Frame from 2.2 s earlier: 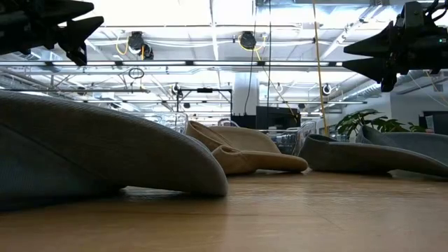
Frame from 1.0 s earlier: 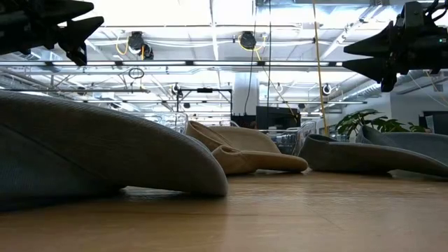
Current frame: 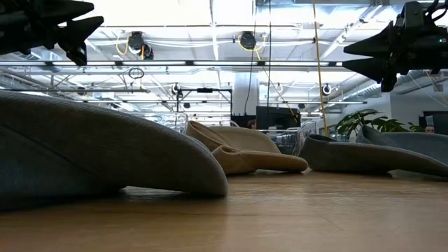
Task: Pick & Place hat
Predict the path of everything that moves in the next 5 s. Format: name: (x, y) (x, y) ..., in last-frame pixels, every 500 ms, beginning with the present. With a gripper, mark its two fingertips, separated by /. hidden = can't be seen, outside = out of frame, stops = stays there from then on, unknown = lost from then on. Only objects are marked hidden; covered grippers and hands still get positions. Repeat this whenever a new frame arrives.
robot's right gripper: (344, 54)/(343, 66) (344, 54)/(343, 66) (344, 54)/(343, 66) (344, 54)/(343, 66) (344, 54)/(343, 66) (344, 54)/(343, 66) (345, 41)/(343, 53) (335, 12)/(335, 23) outside outside (291, 14)/(306, 31)

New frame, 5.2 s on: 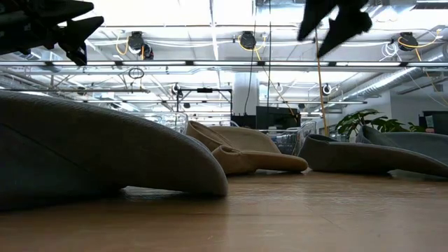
robot's right gripper: (305, 43)/(322, 58) (334, 74)/(353, 86) (352, 86)/(368, 94) (364, 120)/(382, 125) (383, 155)/(400, 153) (383, 166)/(395, 159) (367, 144)/(378, 136) (368, 141)/(375, 124) (372, 145)/(375, 122) (371, 159)/(374, 134) (369, 148)/(369, 146)

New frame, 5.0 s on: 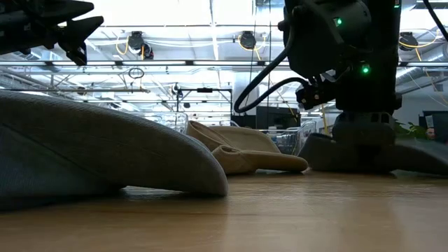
gray cap: (374, 154) (356, 150) (315, 129) (307, 102) (298, 63) (273, 24) (239, 1) (229, 0) (233, 0) (237, 0) hidden
tan cap: (242, 149) (241, 149) (216, 147) stops
robot's left gripper: (101, 18)/(91, 5) (101, 18)/(91, 5) (101, 18)/(91, 5) (101, 18)/(91, 5) (101, 18)/(90, 5) (101, 18)/(91, 5) (101, 18)/(91, 5) (101, 18)/(91, 5) (101, 18)/(91, 5) (101, 16)/(90, 3) outside
robot's right gripper: (369, 148)/(369, 146) (351, 142)/(351, 141) (322, 115)/(322, 115) (319, 93)/(319, 93) (312, 42)/(312, 42) outside outside outside outside outside outside

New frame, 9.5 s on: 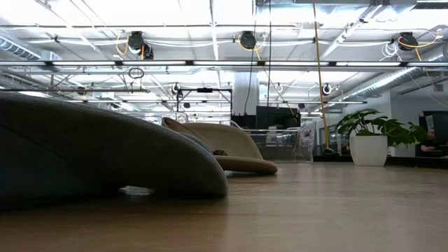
gray cap: hidden hidden hidden hidden hidden hidden hidden hidden hidden (284, 1) (292, 14)

